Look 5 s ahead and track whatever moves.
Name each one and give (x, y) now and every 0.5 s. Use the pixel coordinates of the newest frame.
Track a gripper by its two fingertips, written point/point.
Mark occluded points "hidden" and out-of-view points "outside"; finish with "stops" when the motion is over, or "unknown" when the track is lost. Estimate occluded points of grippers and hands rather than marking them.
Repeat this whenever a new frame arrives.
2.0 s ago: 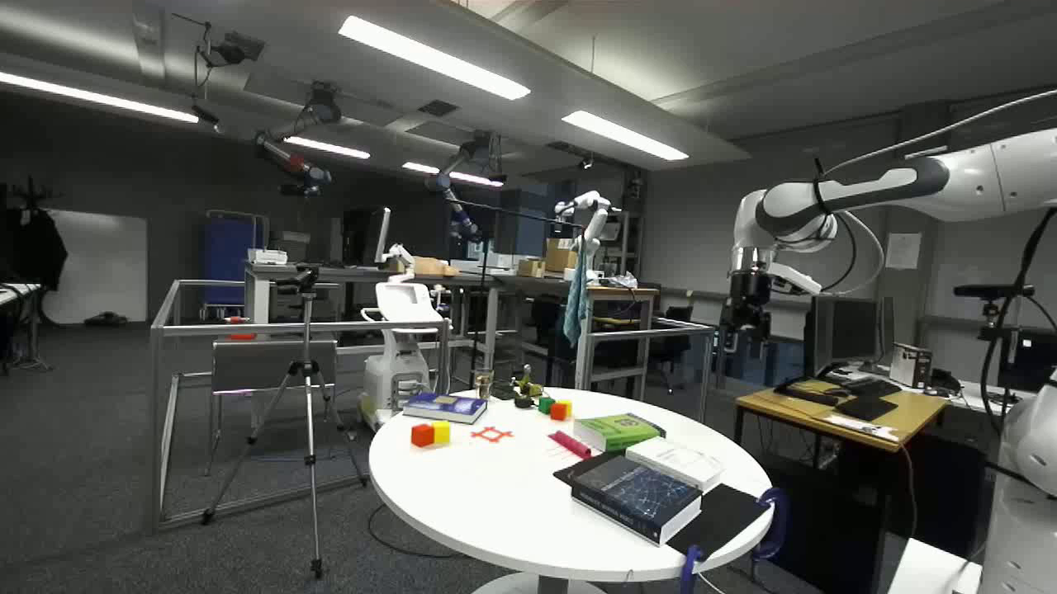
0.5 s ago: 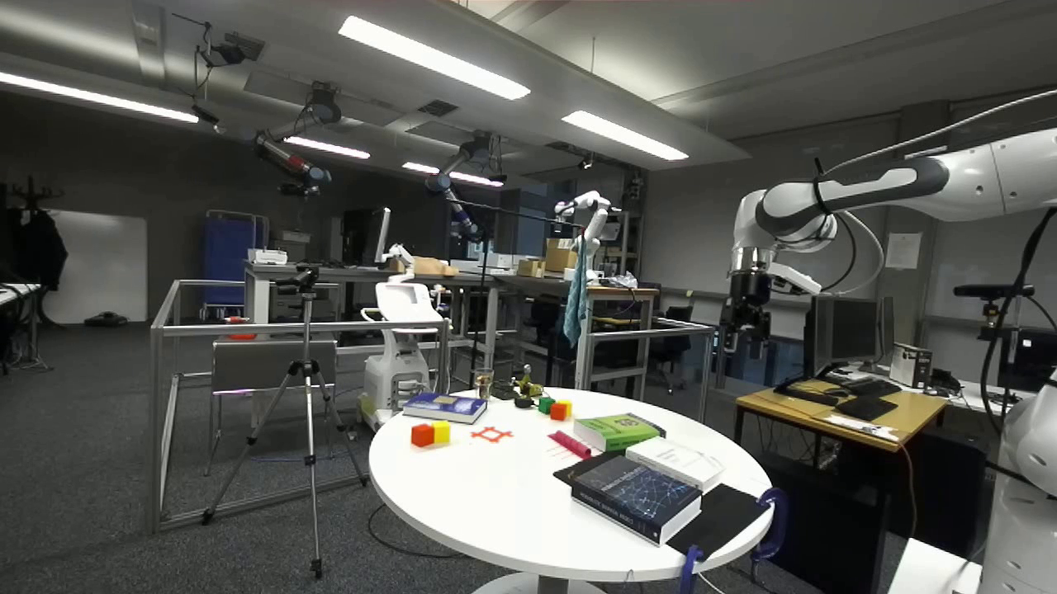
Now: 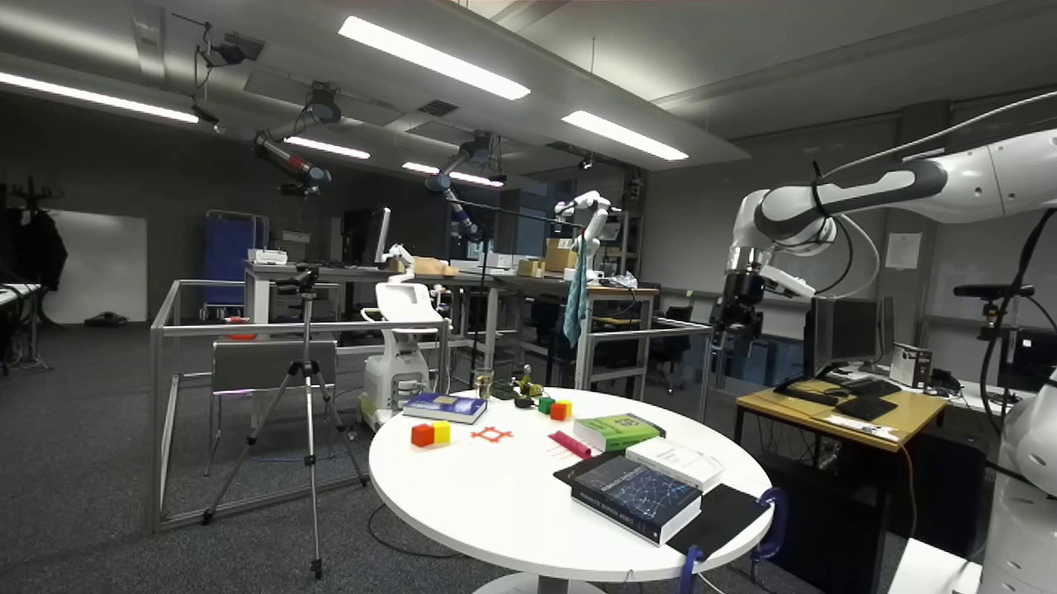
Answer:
gripper: (741, 357)/(718, 350) (706, 369)/(676, 358) (693, 391)/(662, 377) (703, 418)/(673, 402) (696, 439)/(667, 422) (692, 452)/(663, 436) (694, 457)/(665, 442) (694, 456)/(664, 442) (695, 461)/(666, 446) (693, 473)/(663, 459) (682, 487)/(652, 473)

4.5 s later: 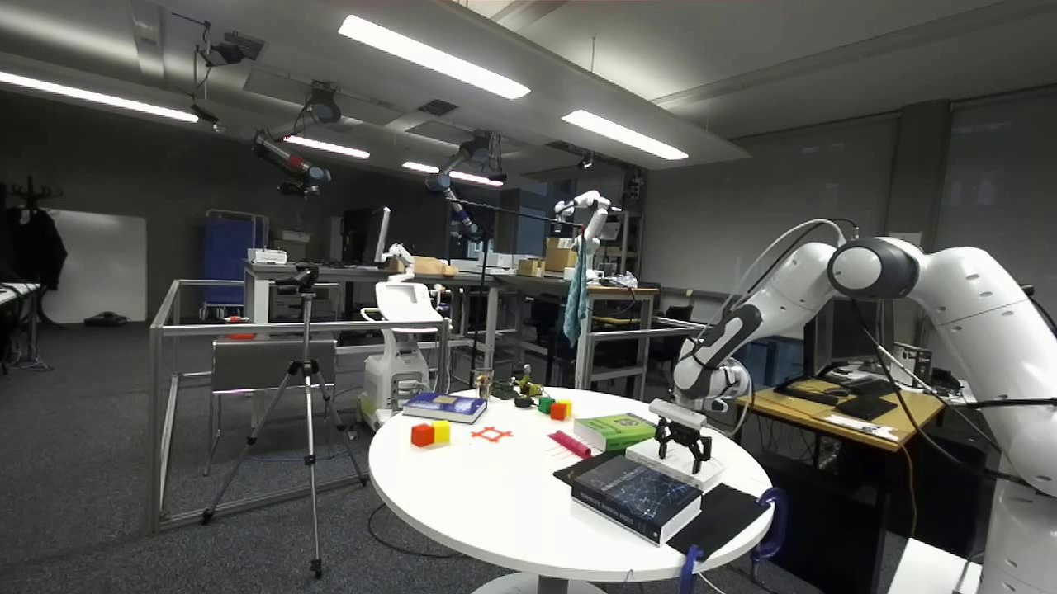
thick dark blue book: (636, 497) (635, 497) (635, 498) (633, 499) (626, 504) (616, 512) (608, 517) (605, 521) (599, 526) (595, 528) (592, 531)
gripper: (694, 472)/(663, 458) (683, 486)/(653, 472) (673, 493)/(643, 480) (668, 493)/(638, 479) (660, 497)/(630, 483) (651, 503)/(619, 489) (644, 508)/(612, 494) (639, 511)/(606, 497) (632, 511)/(598, 497) (620, 503)/(586, 489) (616, 505)/(582, 490)

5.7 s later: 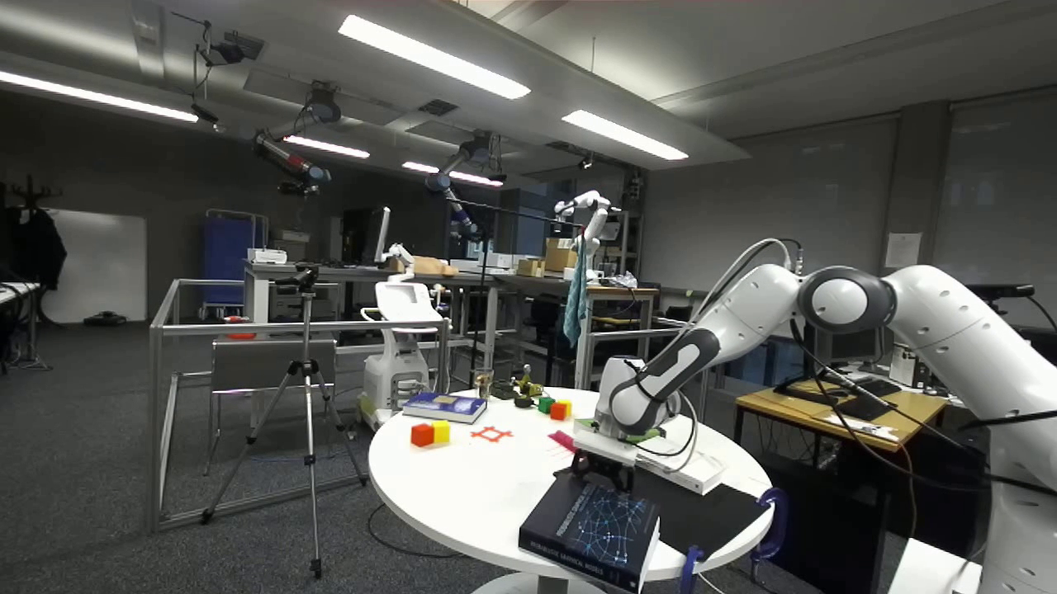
gripper: (614, 505)/(579, 492) (611, 510)/(575, 498) (605, 513)/(570, 501) (599, 511)/(563, 499) (596, 510)/(561, 499) (595, 515)/(559, 503) (592, 513)/(556, 502) (592, 498)/(556, 489) (591, 472)/(554, 467) (626, 455)/(587, 460) (667, 462)/(636, 481)

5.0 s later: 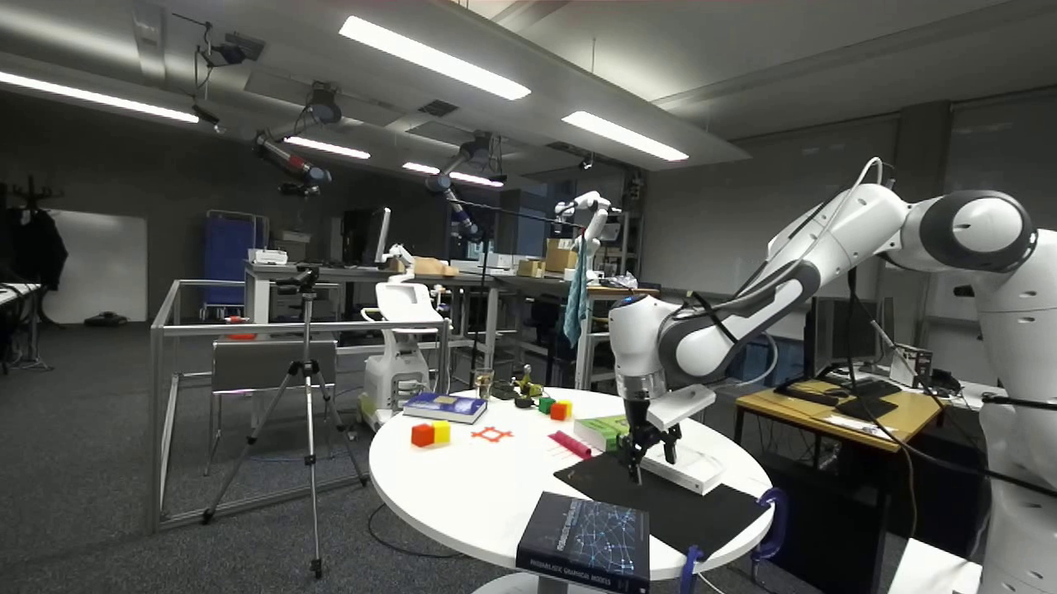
gripper: (667, 462)/(636, 481) (682, 474)/(658, 500) (682, 473)/(658, 499) (682, 473)/(658, 500) (665, 478)/(643, 510) (639, 496)/(626, 543) (621, 517)/(609, 571) (616, 523)/(606, 579) (610, 531)/(602, 586) (601, 537)/(592, 591) (593, 547)/outside

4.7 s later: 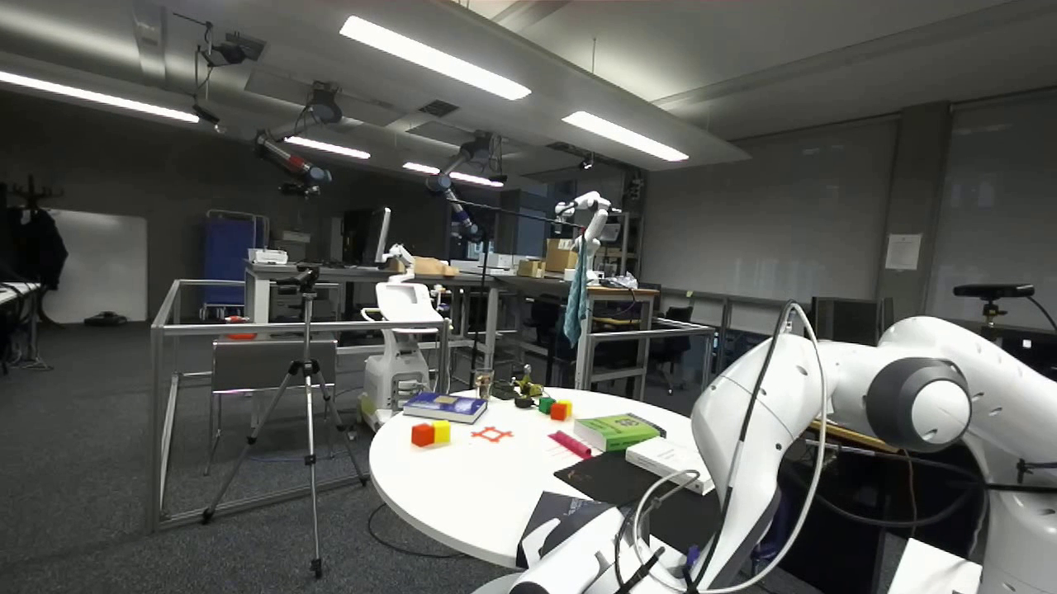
thick dark blue book: (585, 543) (585, 543) (585, 543) (585, 543) (585, 543) (585, 543) (585, 543) (585, 543) (582, 539) (576, 529) (572, 510)
gripper: (597, 542)/outside (591, 547)/outside (590, 556)/outside (585, 558)/outside (582, 548)/outside (584, 538)/(578, 582) (588, 538)/(583, 575) (586, 544)/(584, 568) (584, 543)/(582, 567) (576, 531)/(572, 556) (573, 511)/(568, 534)

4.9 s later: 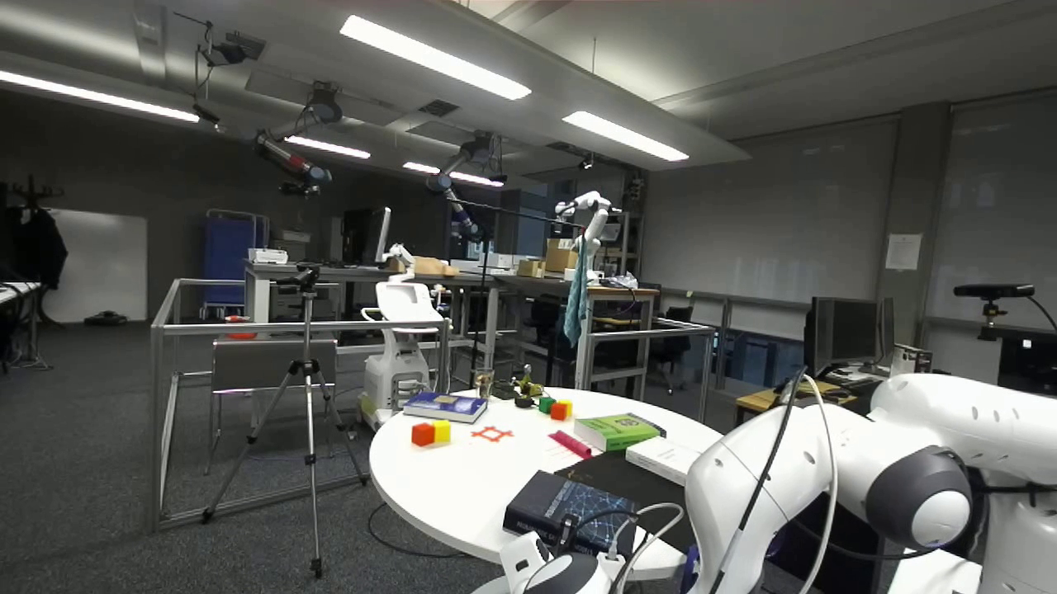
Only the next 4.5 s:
thick dark blue book: (571, 516) (572, 492) (580, 473) (597, 460) (612, 444) (625, 429) (638, 419) (653, 412) (671, 409) (685, 408)
gripper: (573, 517)/(568, 541) (572, 492)/(567, 514) (578, 471)/(573, 493) (594, 456)/(589, 476) (605, 438)/(599, 457) (616, 418)/(609, 437) (621, 405)/(614, 423) (633, 395)/(625, 413) (650, 392)/(643, 409) (665, 388)/(657, 405)

